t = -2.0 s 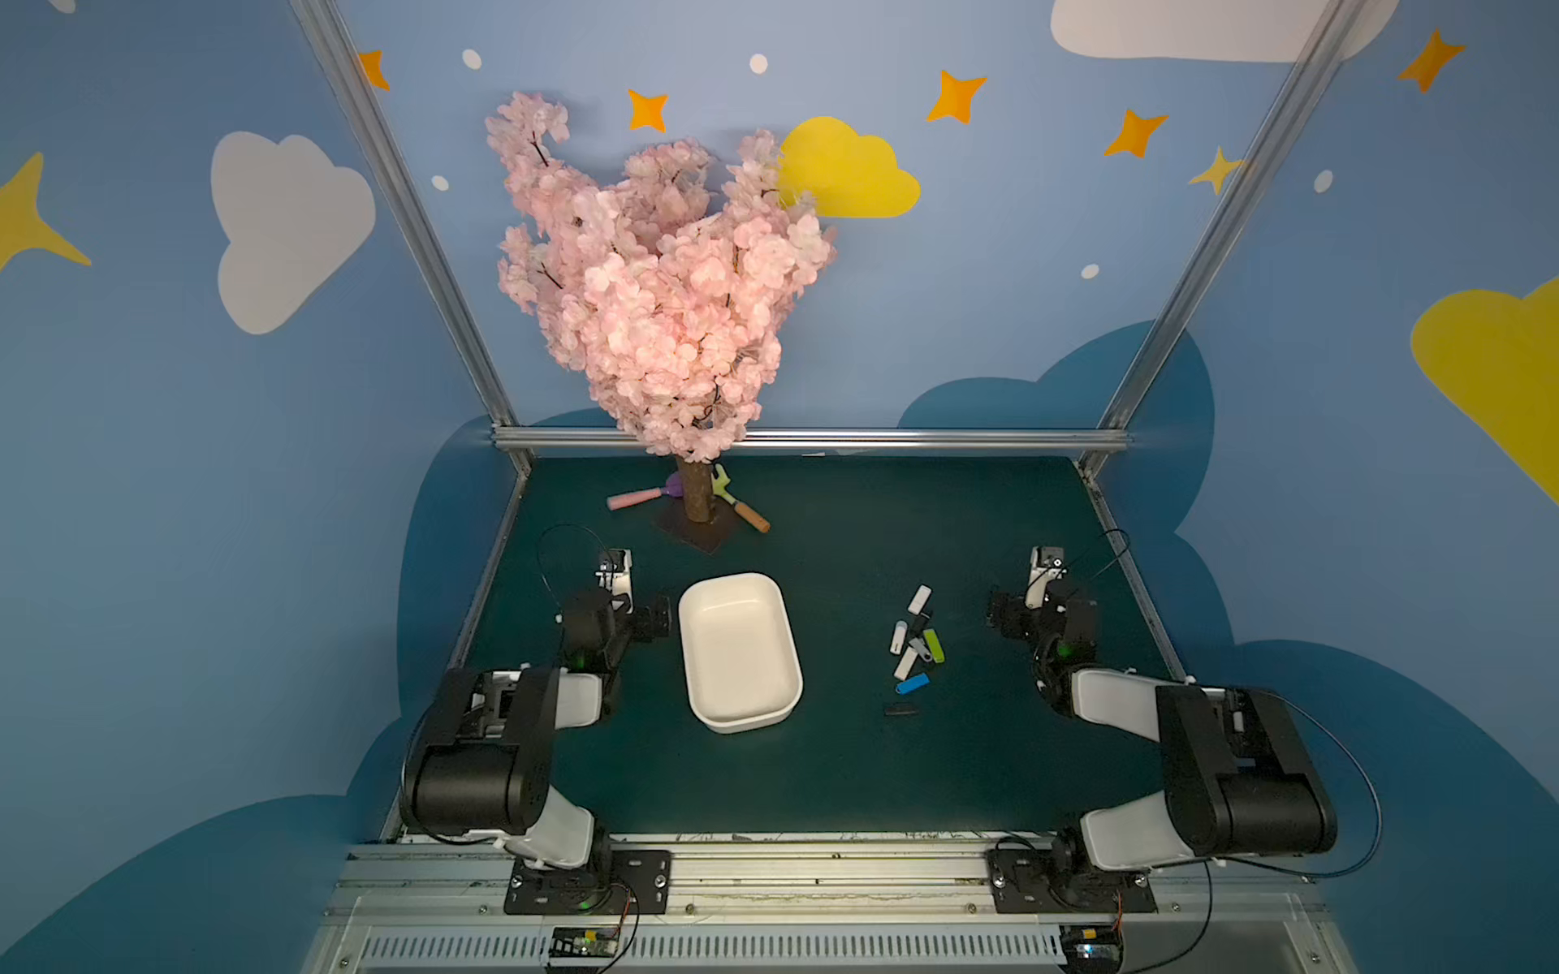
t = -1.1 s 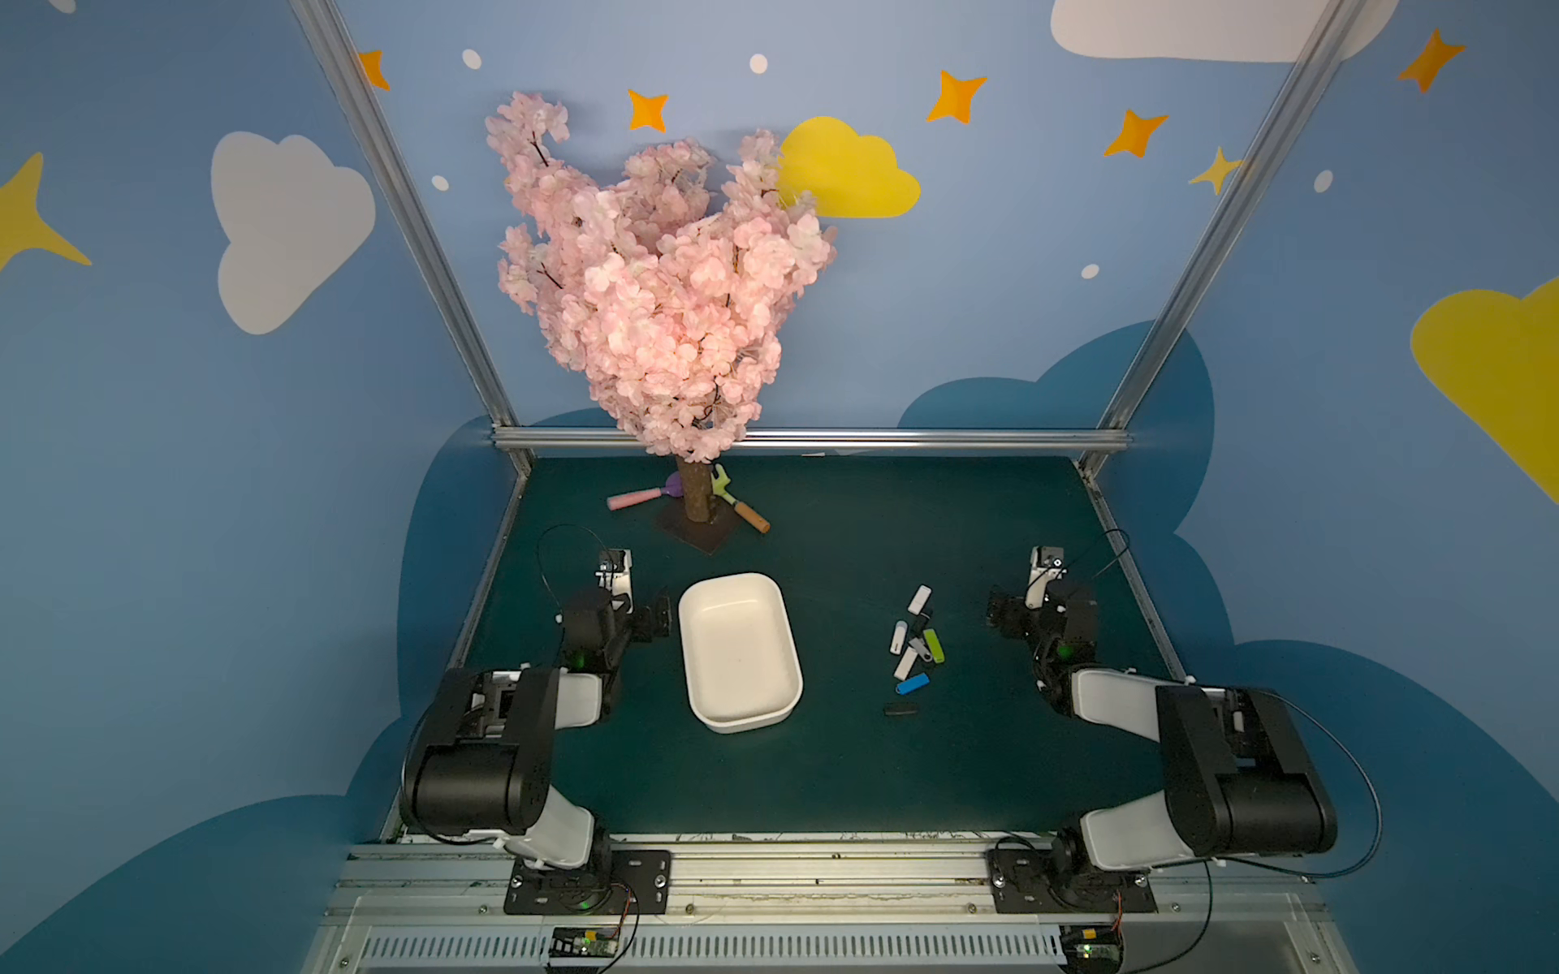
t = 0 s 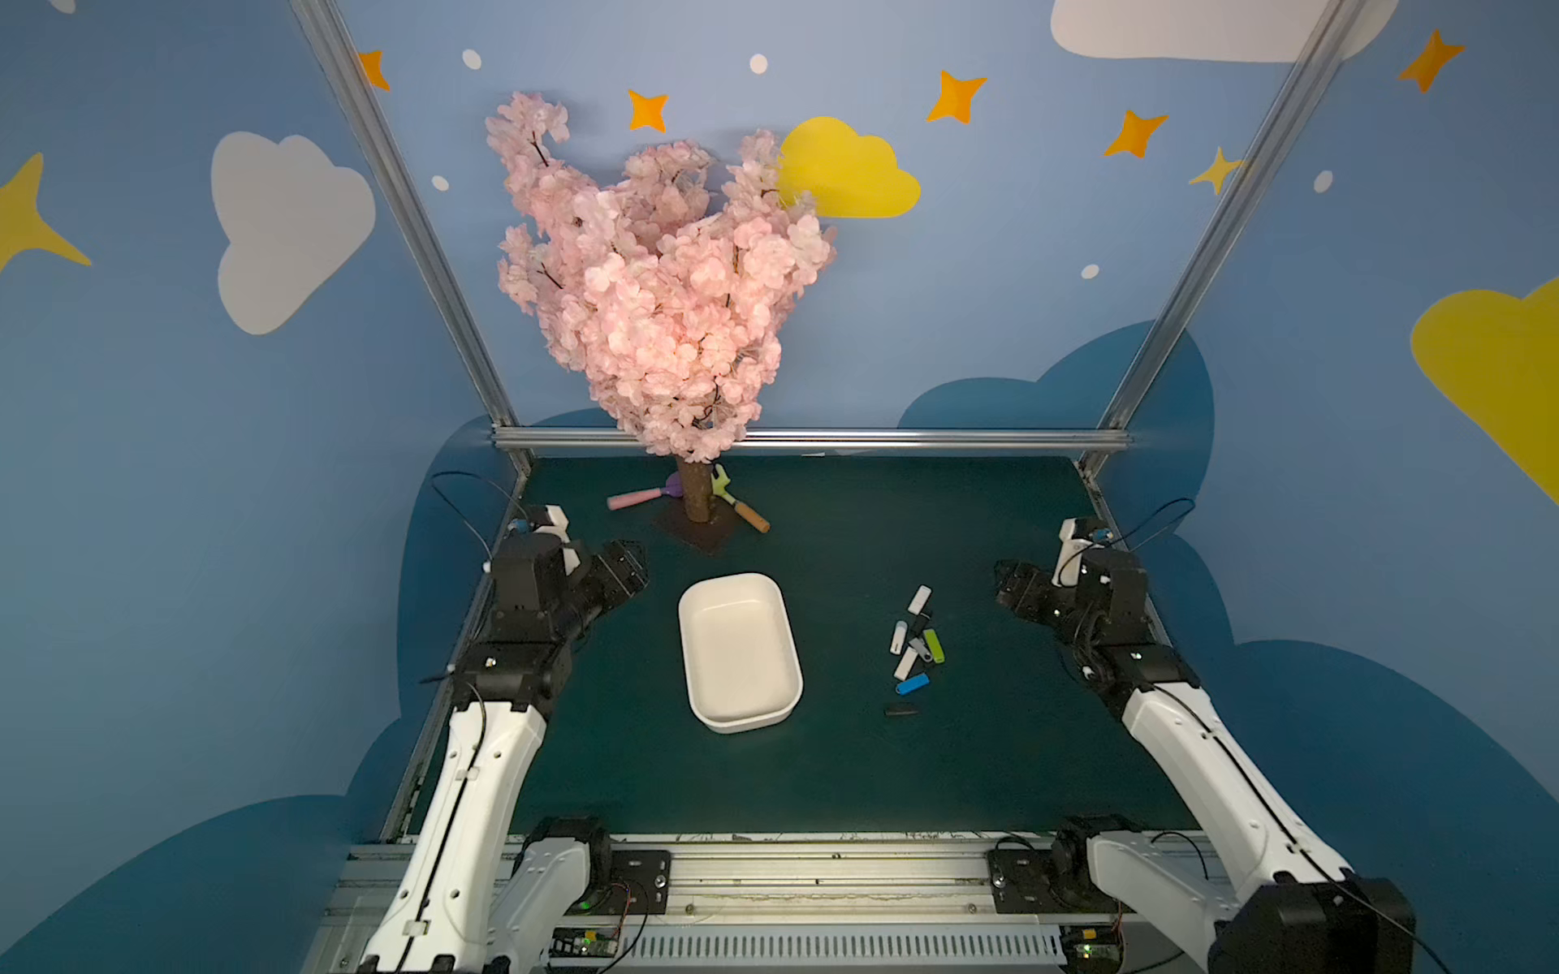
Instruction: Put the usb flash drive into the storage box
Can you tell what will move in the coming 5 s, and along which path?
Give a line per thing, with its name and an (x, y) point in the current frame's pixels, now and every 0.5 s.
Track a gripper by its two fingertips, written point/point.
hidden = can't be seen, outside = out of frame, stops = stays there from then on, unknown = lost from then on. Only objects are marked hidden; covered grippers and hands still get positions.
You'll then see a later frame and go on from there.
green usb flash drive: (933, 645) (933, 645) (933, 645) (933, 645) (938, 648) (940, 648) (884, 609) (753, 626) (733, 647) (731, 653) hidden
left gripper: (646, 584)/(633, 545) (667, 662)/(660, 626) (667, 662)/(658, 626) (667, 662)/(658, 626) (667, 662)/(658, 626) (667, 662)/(658, 626) (667, 667)/(660, 631) (668, 667)/(661, 630) (678, 667)/(671, 631) (723, 686)/(729, 652) (841, 732)/(845, 699)
right gripper: (999, 601)/(996, 567) (935, 645)/(938, 616) (923, 643)/(943, 631) (923, 645)/(945, 636) (931, 648)/(945, 640) (933, 650)/(948, 643) (880, 619)/(892, 606) (750, 636)/(760, 625) (738, 643)/(751, 633) (801, 617)/(817, 601) (937, 620)/(945, 596)

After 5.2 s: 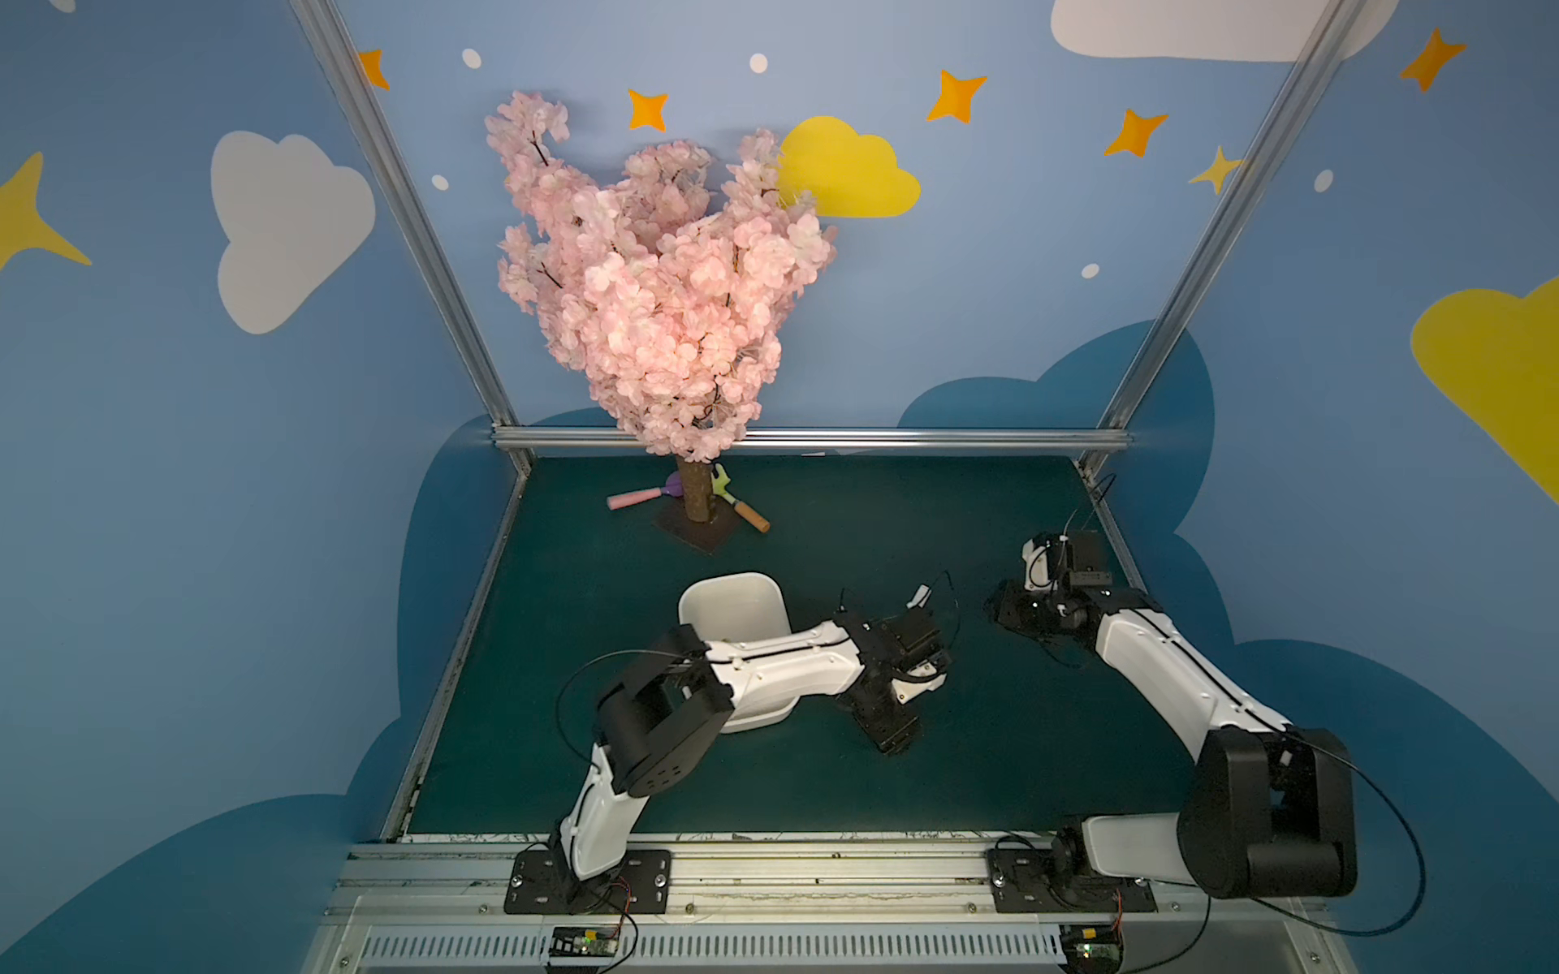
left gripper: (889, 750)/(892, 718) (891, 739)/(894, 708) (893, 728)/(894, 704) (895, 723)/(895, 705) (840, 692)/(836, 677) (759, 643)/(749, 631) (759, 631)/(749, 620) (763, 630)/(745, 618) (736, 664)/(727, 639) (715, 696)/(715, 662) (711, 709)/(711, 674)
right gripper: (991, 621)/(996, 594) (988, 617)/(992, 592) (987, 616)/(991, 592) (987, 616)/(991, 592) (984, 616)/(989, 592) (977, 618)/(985, 593) (968, 619)/(977, 594) (959, 620)/(969, 596) (929, 612)/(946, 602) (910, 601)/(933, 604) (908, 593)/(932, 601)

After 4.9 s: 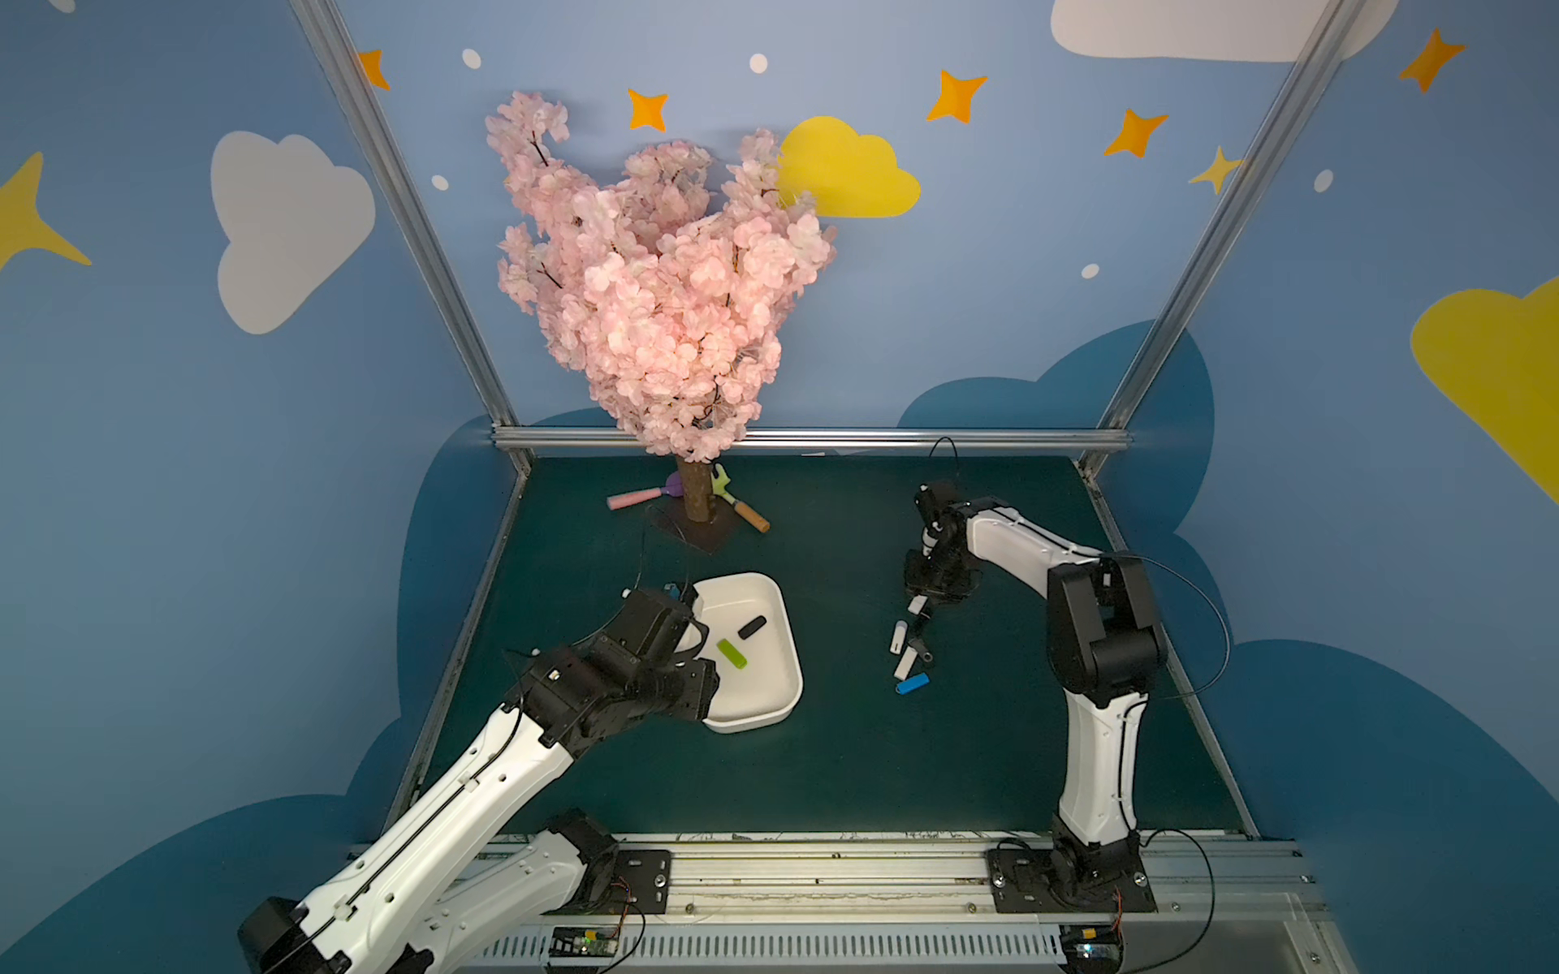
white usb flash drive: (918, 599) (916, 598) (901, 595) (841, 602) (761, 656) (739, 673) hidden hidden hidden hidden hidden
left gripper: (711, 709)/(711, 674) (711, 709)/(711, 674) (710, 708)/(710, 674) (705, 706)/(705, 672) (703, 704)/(703, 670) (709, 707)/(709, 673) (770, 704)/(775, 670) (884, 709)/(875, 680) (938, 704)/(918, 681) (925, 692)/(902, 673) (923, 697)/(907, 682)
right gripper: (909, 594)/(933, 601) (905, 592)/(927, 598) (891, 590)/(908, 592) (832, 598)/(849, 598) (761, 649)/(779, 652) (781, 631)/(802, 637) (923, 597)/(940, 607) (986, 617)/(1000, 631) stops

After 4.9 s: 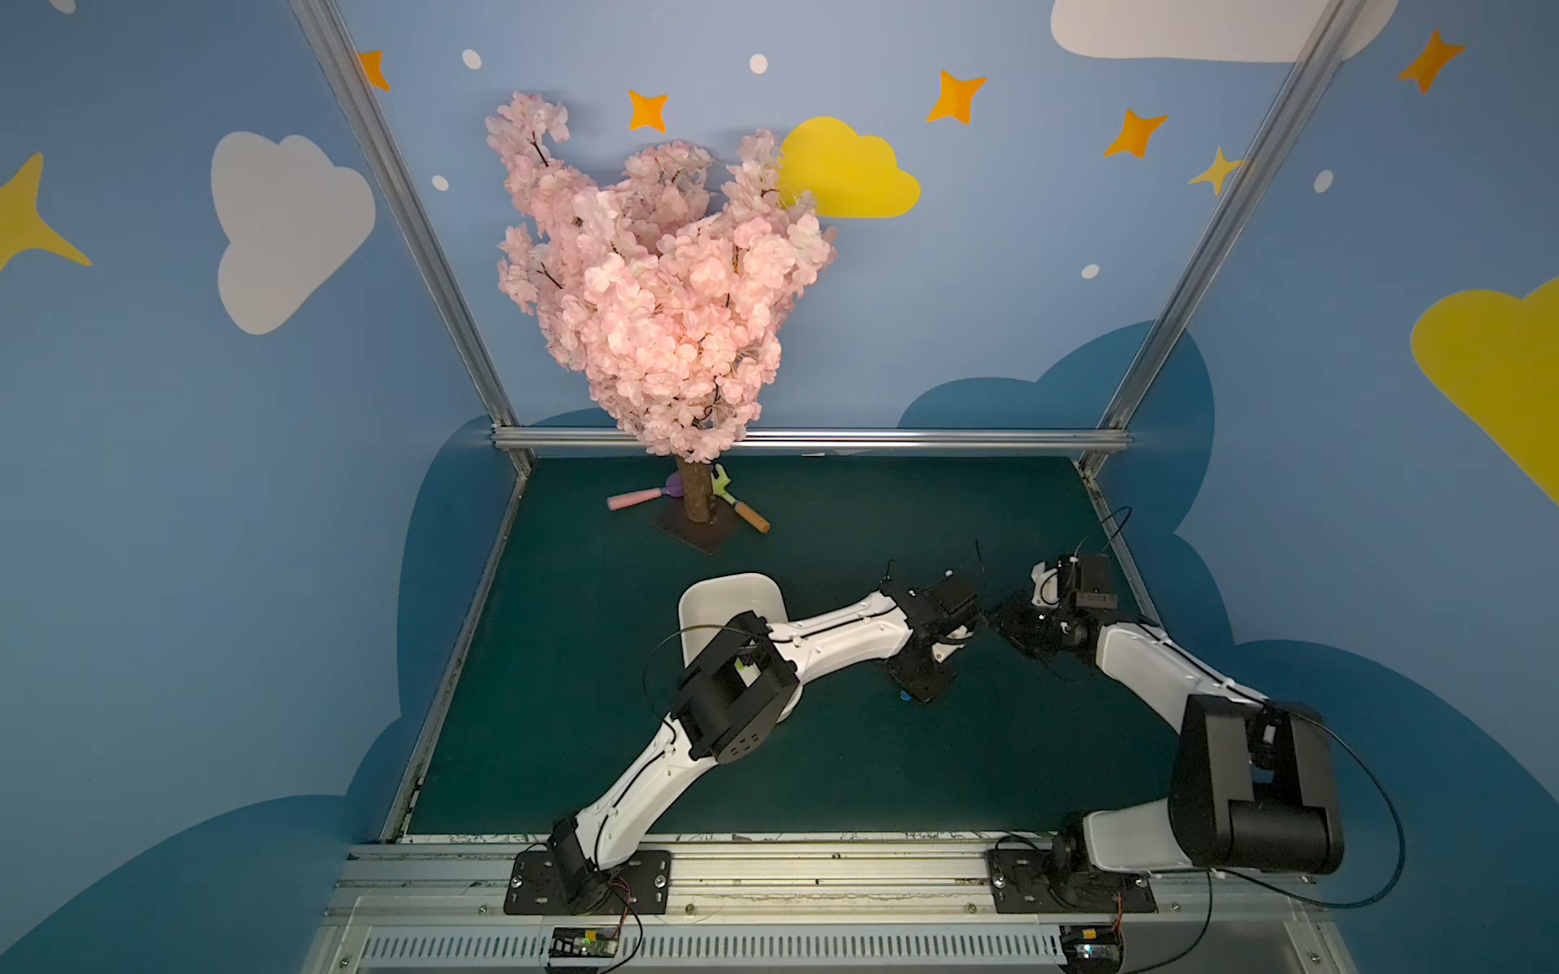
blue usb flash drive: (913, 689) hidden hidden hidden hidden (758, 674) stops
left gripper: (923, 696)/(906, 682) (923, 698)/(910, 686) (925, 701)/(913, 689) (928, 692)/(916, 679) (760, 670)/(748, 660) (765, 679)/(753, 670) (765, 667)/(743, 655) (732, 708)/(731, 678) (724, 718)/(728, 684) stops
right gripper: (991, 618)/(1006, 636) (991, 618)/(1006, 636) (991, 618)/(1006, 636) (989, 618)/(1004, 636) (977, 616)/(994, 636) (965, 618)/(984, 638) (924, 618)/(942, 622) (916, 640)/(935, 634) (915, 652)/(933, 643) stops

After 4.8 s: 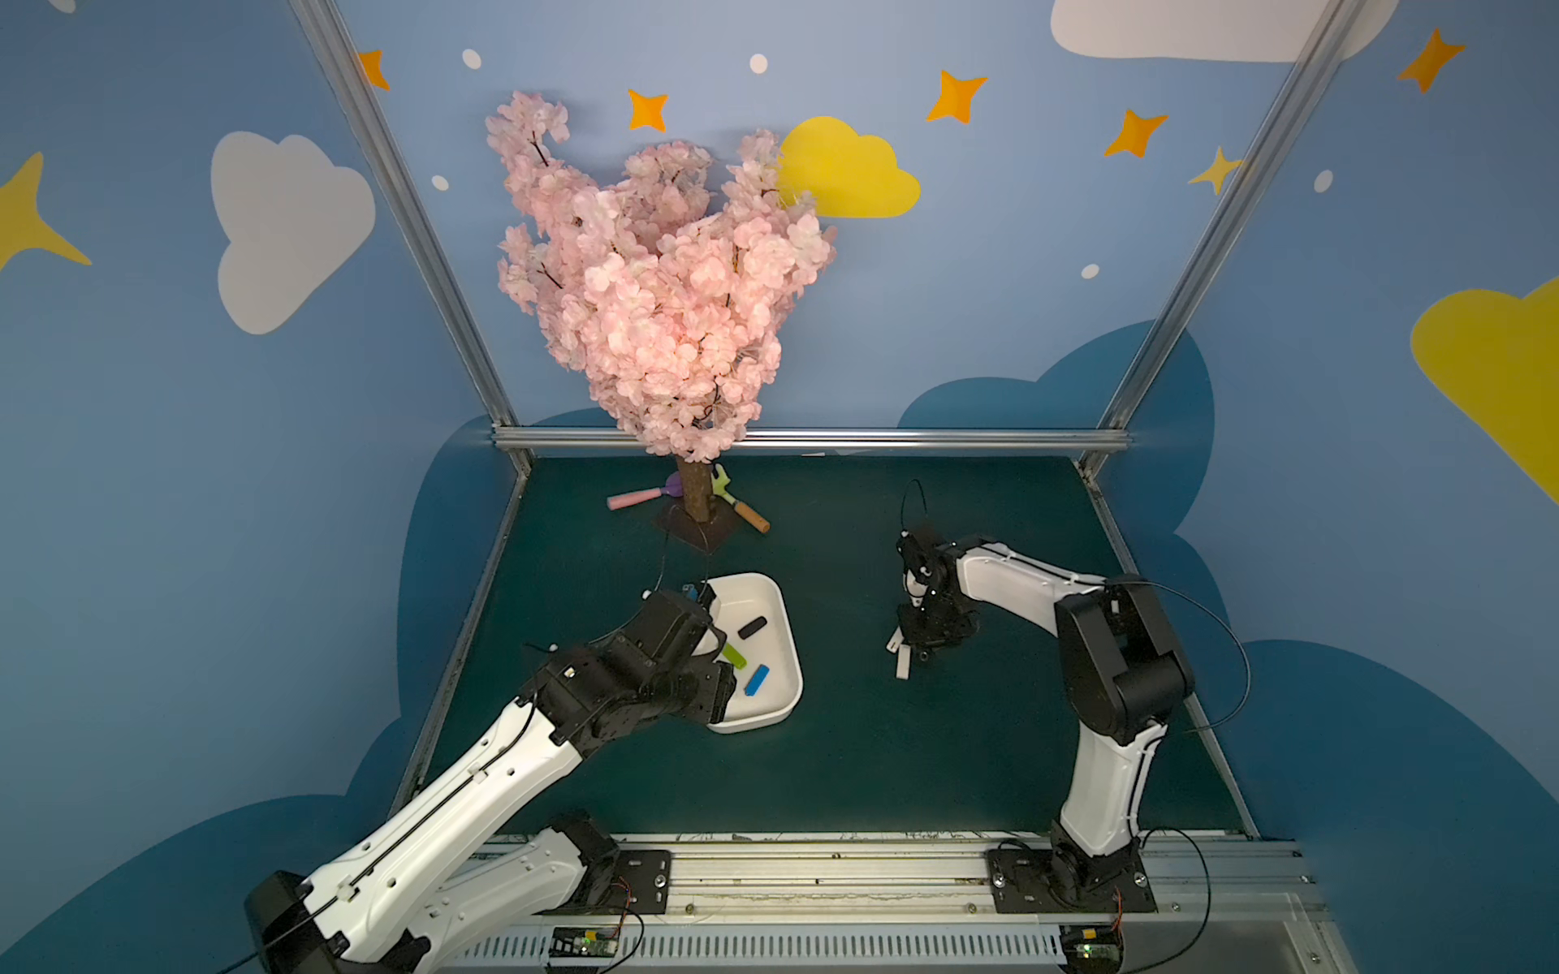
black and silver swivel usb flash drive: (918, 650) (918, 650) (901, 644) (803, 655) (761, 675) (768, 687) hidden (770, 689) (770, 689) hidden hidden
left gripper: (721, 716)/(726, 682) (722, 717)/(727, 683) (719, 717)/(723, 683) (703, 712)/(708, 678) (701, 711)/(705, 677) (705, 713)/(710, 679) (770, 719)/(773, 686) (880, 698)/(858, 680) (920, 682)/(887, 669) (921, 671)/(889, 663) (914, 665)/(893, 660)
right gripper: (911, 653)/(926, 643) (911, 653)/(926, 643) (893, 647)/(908, 637) (796, 657)/(811, 648) (752, 675)/(767, 665) (752, 665)/(773, 657) (895, 634)/(901, 611) (965, 629)/(965, 600) (983, 635)/(985, 605) stops

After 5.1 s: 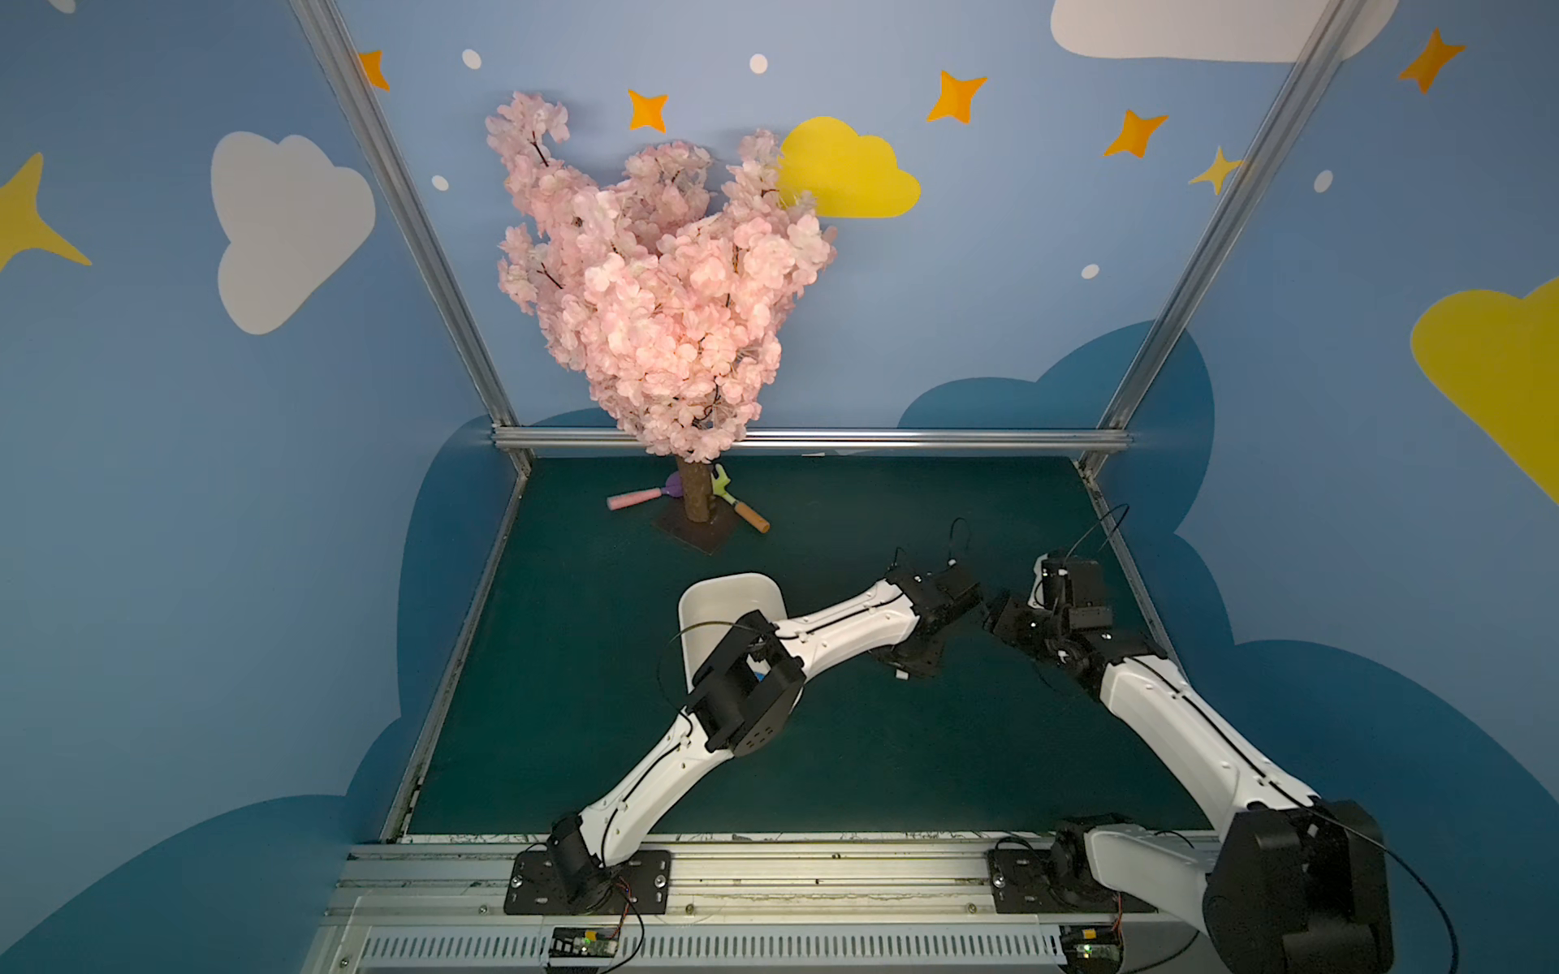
white usb flash drive: (904, 660) (900, 662) (904, 660) hidden hidden hidden (758, 648) stops
left gripper: (913, 665)/(894, 660) (911, 667)/(894, 658) (892, 661)/(876, 652) (778, 635)/(763, 628) (771, 648)/(752, 640) (759, 662)/(739, 644) (714, 697)/(713, 662) (704, 712)/(710, 673) stops
right gripper: (989, 633)/(991, 604) (989, 633)/(991, 604) (988, 633)/(990, 604) (981, 631)/(986, 604) (976, 631)/(981, 604) (955, 631)/(966, 612) (905, 623)/(927, 629) (890, 625)/(914, 637) (887, 626)/(910, 634) (889, 630)/(909, 631) (858, 625)/(877, 623)

